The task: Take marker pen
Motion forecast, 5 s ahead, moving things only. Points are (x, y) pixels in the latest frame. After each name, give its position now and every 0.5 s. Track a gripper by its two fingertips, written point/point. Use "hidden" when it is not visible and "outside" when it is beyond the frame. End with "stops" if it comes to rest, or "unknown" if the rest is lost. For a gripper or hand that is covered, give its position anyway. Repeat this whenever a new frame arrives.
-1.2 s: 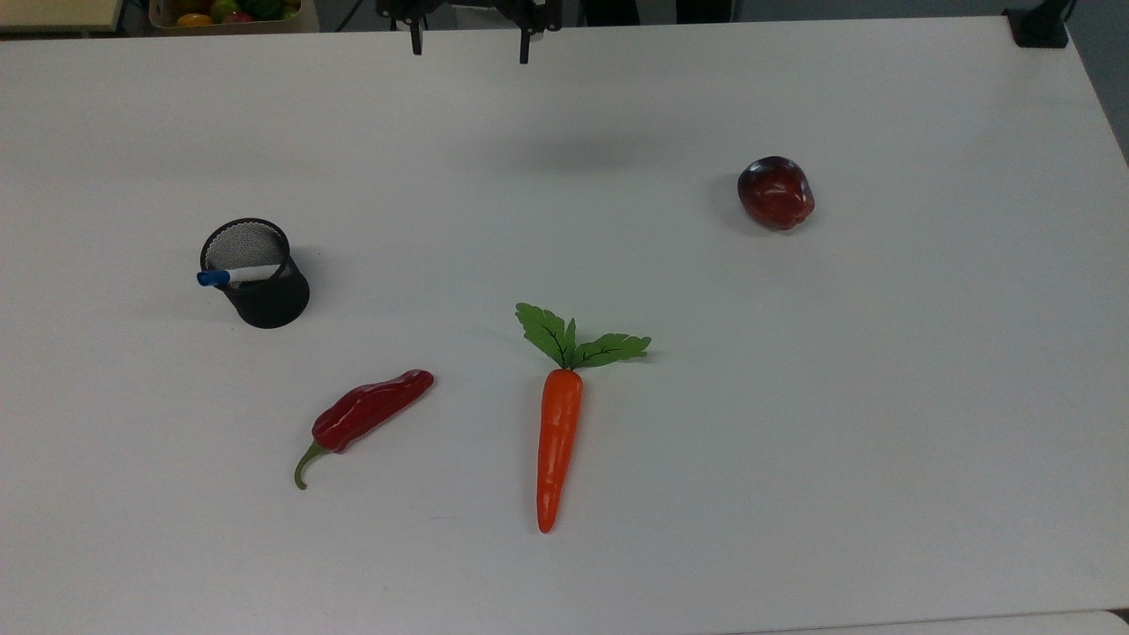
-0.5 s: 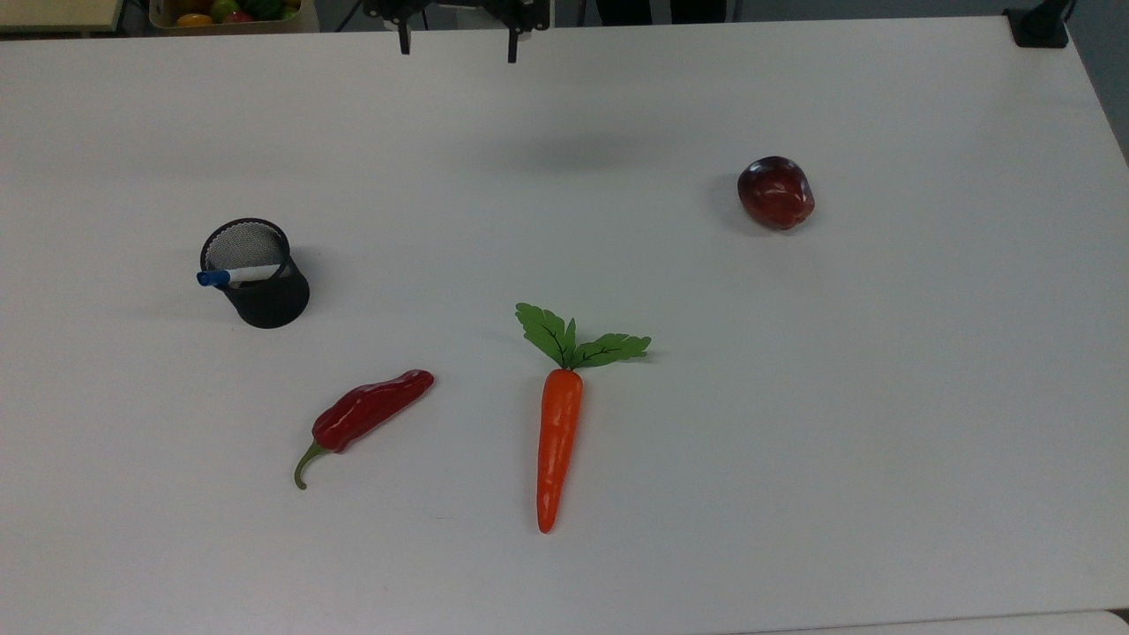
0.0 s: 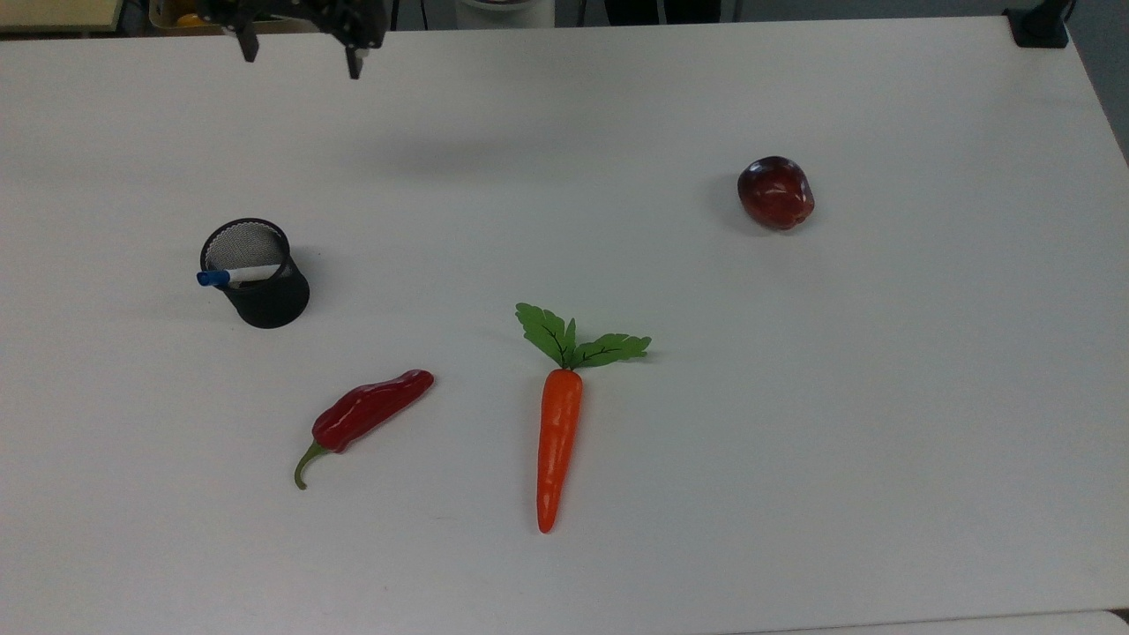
white marker with blue cap: (245, 273) (245, 273) (245, 273) (246, 273) (248, 274) (236, 263) (215, 239) (235, 195) (409, 169) (549, 157) (589, 188)
gripper: (261, 58)/(356, 72) (173, 146)/(257, 170) (188, 239)/(239, 260) (204, 273)/(241, 288) (209, 285)/(233, 295) (211, 287)/(226, 293) (174, 242)/(190, 249) (171, 188)/(189, 195) (397, 188)/(415, 192) (551, 182)/(568, 182) (592, 223)/(607, 222)

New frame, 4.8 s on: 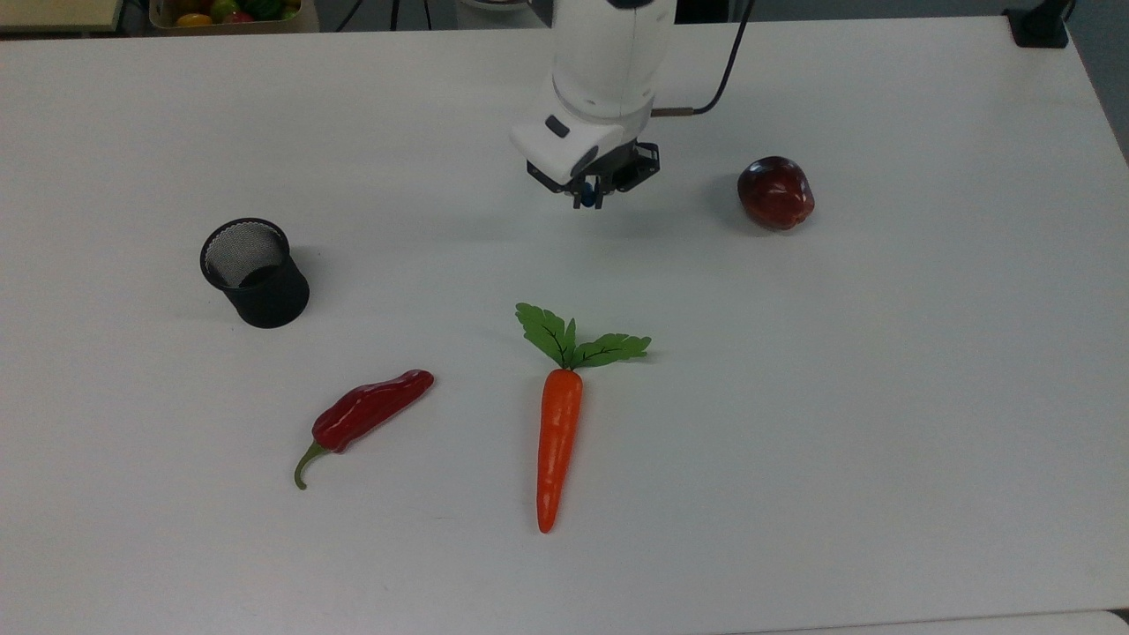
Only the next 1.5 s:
white marker with blue cap: (591, 171) (588, 205) (588, 228) (593, 228)
gripper: (579, 201)/(595, 200) (593, 231)/(608, 230) (567, 230)/(636, 228) (527, 175)/(612, 176)

